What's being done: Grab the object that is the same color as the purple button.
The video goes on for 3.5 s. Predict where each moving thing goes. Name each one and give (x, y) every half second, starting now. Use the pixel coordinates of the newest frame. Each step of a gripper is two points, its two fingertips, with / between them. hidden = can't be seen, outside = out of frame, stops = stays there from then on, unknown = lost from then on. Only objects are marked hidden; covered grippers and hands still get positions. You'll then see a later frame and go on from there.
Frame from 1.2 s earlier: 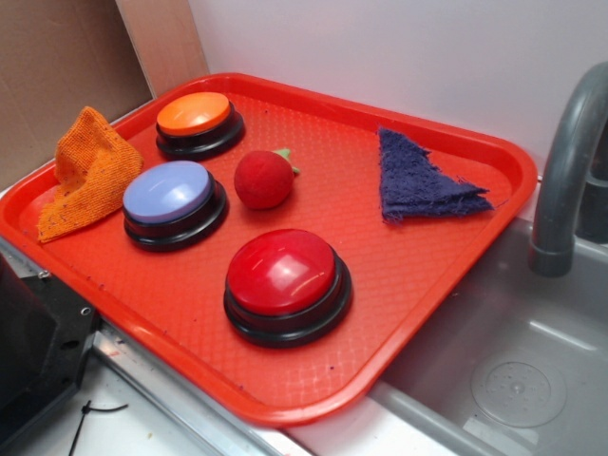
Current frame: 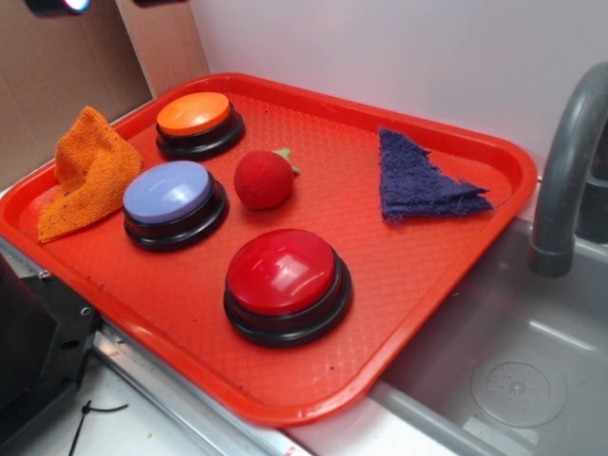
dark purple cloth: (422, 184) (422, 184) (422, 184) (422, 184) (422, 186) (340, 131) (259, 75) (194, 30)
robot's right gripper: (90, 13)/(169, 1) (215, 51)/(296, 17) (316, 106)/(392, 78) (366, 148)/(439, 131) (375, 167)/(437, 154) (376, 161)/(410, 155) (318, 84)/(344, 81) outside

